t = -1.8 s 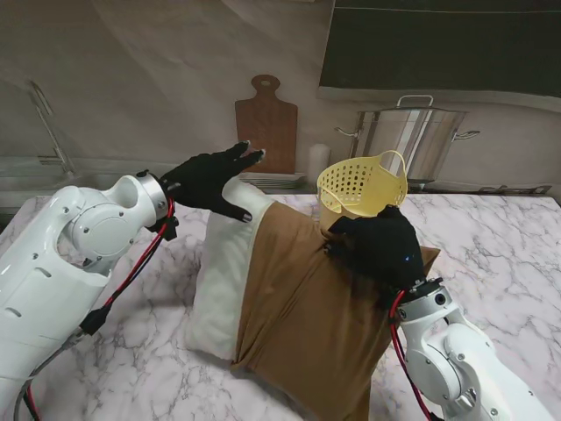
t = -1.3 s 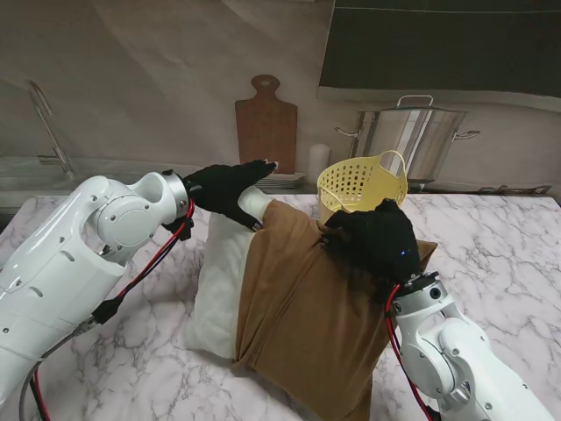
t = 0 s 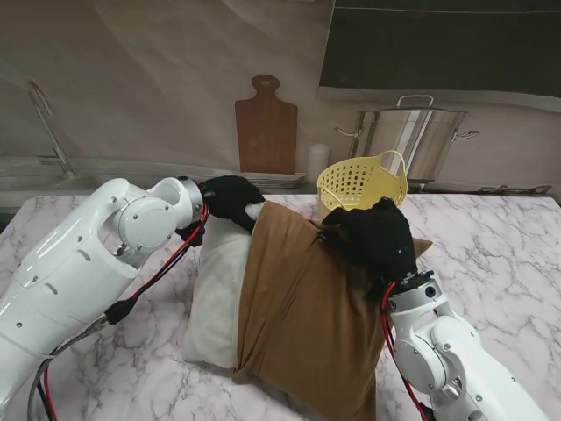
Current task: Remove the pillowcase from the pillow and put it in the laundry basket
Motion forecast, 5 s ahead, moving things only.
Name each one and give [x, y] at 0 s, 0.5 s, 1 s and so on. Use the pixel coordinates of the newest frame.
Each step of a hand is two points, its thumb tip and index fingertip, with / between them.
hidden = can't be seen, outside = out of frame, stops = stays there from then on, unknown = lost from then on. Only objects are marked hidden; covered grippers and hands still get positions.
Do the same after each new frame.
white pillow: [288, 296] [294, 268] [289, 265] [279, 270] [275, 270] [272, 270] [270, 270] [268, 270] [266, 269] stops
brown pillowcase: [320, 307] [331, 281] [346, 279] [345, 291] [345, 294] [345, 297] [346, 300] [346, 304] [344, 307] stops
left robot hand: [256, 231]/[266, 205] [258, 209]/[260, 182] [242, 206]/[243, 179] [224, 212]/[224, 186] [228, 212]/[229, 185] [232, 212]/[233, 185] [234, 212]/[235, 184] [228, 212]/[229, 185] [223, 210]/[224, 184] stops
right robot hand: [319, 238]/[323, 223] [352, 225]/[355, 210] [390, 239]/[397, 225] [407, 265]/[412, 253] [386, 260]/[398, 228] [366, 255]/[384, 203] [361, 254]/[377, 208] [374, 264]/[381, 241] [370, 275]/[380, 241] [358, 278]/[375, 231] [357, 279]/[376, 245]

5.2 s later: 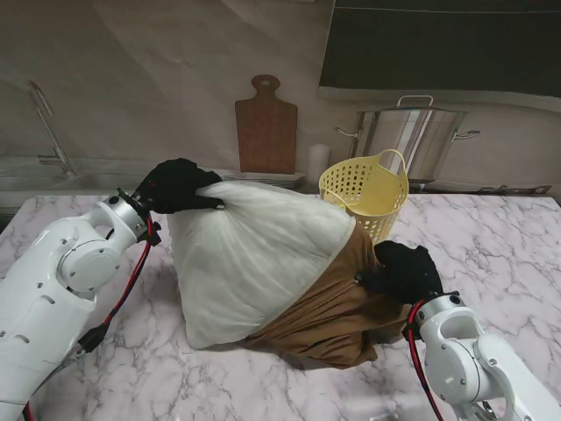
white pillow: [266, 266] [254, 270] [234, 279] [216, 281] [224, 285] stops
brown pillowcase: [340, 310] [340, 327] [352, 337] [390, 325] [368, 323] [365, 335] [365, 339] [363, 338] [361, 339] [359, 339] [373, 332]
left robot hand: [222, 206]/[222, 182] [204, 216]/[202, 192] [177, 229]/[174, 208] [153, 239]/[153, 220] [167, 238]/[167, 219] [167, 235]/[167, 216] [172, 234]/[173, 214] [210, 236]/[212, 212] [236, 246]/[239, 223] [234, 253]/[238, 232] [233, 253]/[238, 232]
right robot hand: [357, 279]/[376, 251] [368, 304]/[379, 278] [397, 316]/[405, 295] [434, 286]/[447, 271] [340, 270]/[348, 253] [339, 339]/[349, 306] [353, 354]/[365, 303] [339, 351]/[350, 297] [340, 357]/[343, 294] [351, 353]/[343, 293] [361, 338]/[359, 304]

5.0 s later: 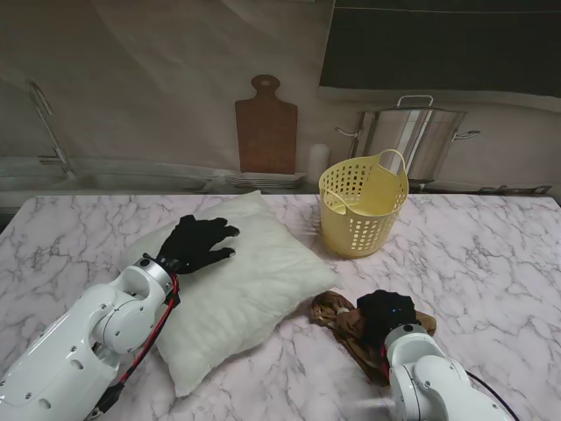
brown pillowcase: [373, 332] [397, 277] [385, 197] [368, 153] [366, 140] [366, 161] [369, 182] [365, 183] [361, 182] stops
right robot hand: [361, 338]/[359, 304] [382, 275]/[380, 245] [380, 192]/[376, 166] [375, 151]/[367, 122] [375, 140]/[367, 111] [372, 163]/[365, 134] [366, 187]/[362, 157] [350, 192]/[351, 161] [344, 191]/[340, 154] [343, 190]/[343, 153] [342, 188]/[346, 152]

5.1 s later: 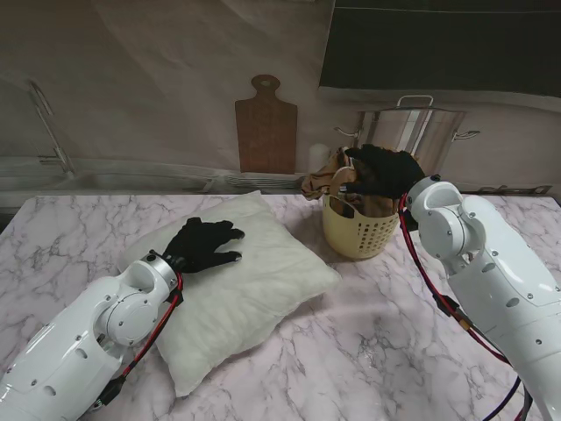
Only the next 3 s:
left robot hand: [240, 257]/[244, 235] [240, 245]/[242, 221] [245, 226]/[245, 199] [245, 221]/[243, 193] [240, 208]/[237, 179] [241, 207]/[239, 174] [241, 235]/[240, 215]
right robot hand: [342, 188]/[346, 152] [340, 176]/[343, 148] [338, 168]/[338, 149] [338, 173]/[339, 142] [335, 160]/[334, 126] [328, 203]/[326, 159] [337, 250]/[340, 222]

